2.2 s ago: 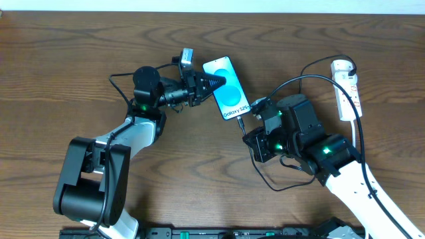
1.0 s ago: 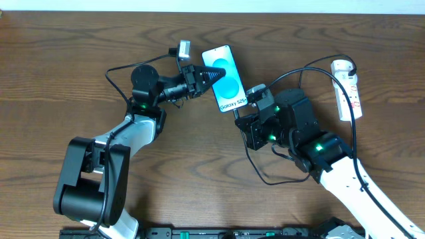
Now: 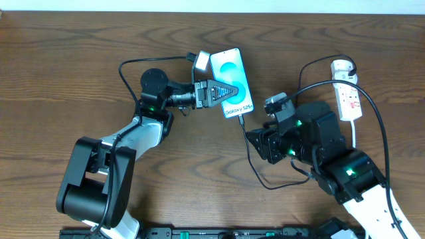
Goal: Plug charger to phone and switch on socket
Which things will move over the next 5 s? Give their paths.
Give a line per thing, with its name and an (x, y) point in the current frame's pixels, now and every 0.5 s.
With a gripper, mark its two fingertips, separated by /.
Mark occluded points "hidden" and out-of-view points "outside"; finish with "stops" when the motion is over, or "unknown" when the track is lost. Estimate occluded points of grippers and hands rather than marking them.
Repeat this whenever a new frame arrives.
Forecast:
Galaxy smartphone with blue screen: (232, 83) (229, 77) (231, 76) (245, 81) (257, 84) (260, 105) (254, 112) (251, 111) stops
black charging cable: (300, 128) (300, 126) (300, 126) (304, 127) (307, 129) (306, 135) stops
robot's left gripper: (237, 89)/(237, 89) (236, 84)/(236, 84) (235, 80)/(235, 80) (245, 82)/(245, 81) (264, 91)/(265, 91) (264, 117)/(265, 117) (254, 120)/(257, 119) (245, 117)/(259, 115) (231, 110)/(247, 111) (132, 87)/(169, 85) (59, 155)/(106, 152)
robot's right gripper: (248, 134)/(263, 126) (242, 126)/(248, 122) (242, 113)/(242, 113) (292, 112)/(325, 108) (345, 119)/(384, 128) (323, 109)/(360, 117) (323, 109)/(360, 117) (323, 109)/(360, 117) (321, 118)/(359, 126) (345, 118)/(345, 118) (375, 89)/(375, 89)

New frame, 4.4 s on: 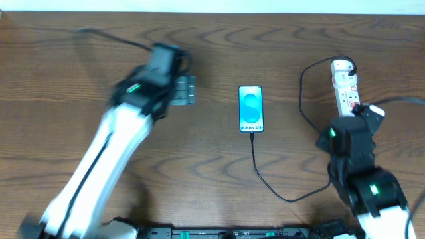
robot's left gripper: (153, 87)/(186, 87) (69, 141)/(115, 137) (47, 204)/(93, 194) (50, 237)/(94, 220) (50, 237)/(94, 220) (50, 237)/(94, 220) outside outside (59, 167)/(92, 151) (98, 140)/(126, 130) (103, 141)/(130, 132)
robot's right gripper: (343, 123)/(344, 123) (375, 96)/(375, 96) (361, 85)/(361, 85) (359, 84)/(359, 84) (356, 86)/(356, 86) (355, 88)/(355, 88) (407, 39)/(407, 39) outside outside outside outside

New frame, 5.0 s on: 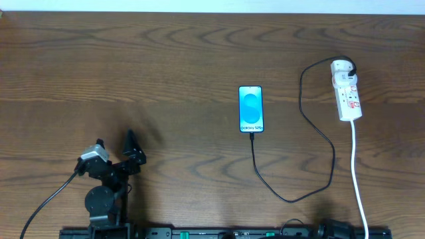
robot's left gripper: (103, 141)/(130, 132) (109, 140)/(140, 135) (114, 144)/(144, 140) stops
robot's right gripper: outside outside outside outside outside (423, 152)/outside (359, 114)/(383, 127) (326, 128)/(346, 141) (322, 133)/(341, 147) (316, 134)/(341, 145) (314, 135)/(350, 136)

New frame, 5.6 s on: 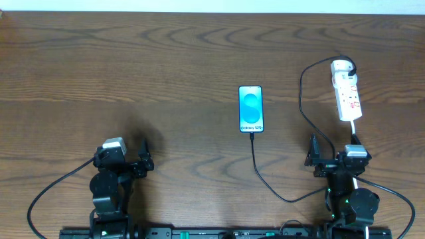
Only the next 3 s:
robot's left gripper: (115, 145)/(145, 140) (114, 144)/(144, 139) (108, 138)/(140, 135) (111, 136)/(145, 136) stops

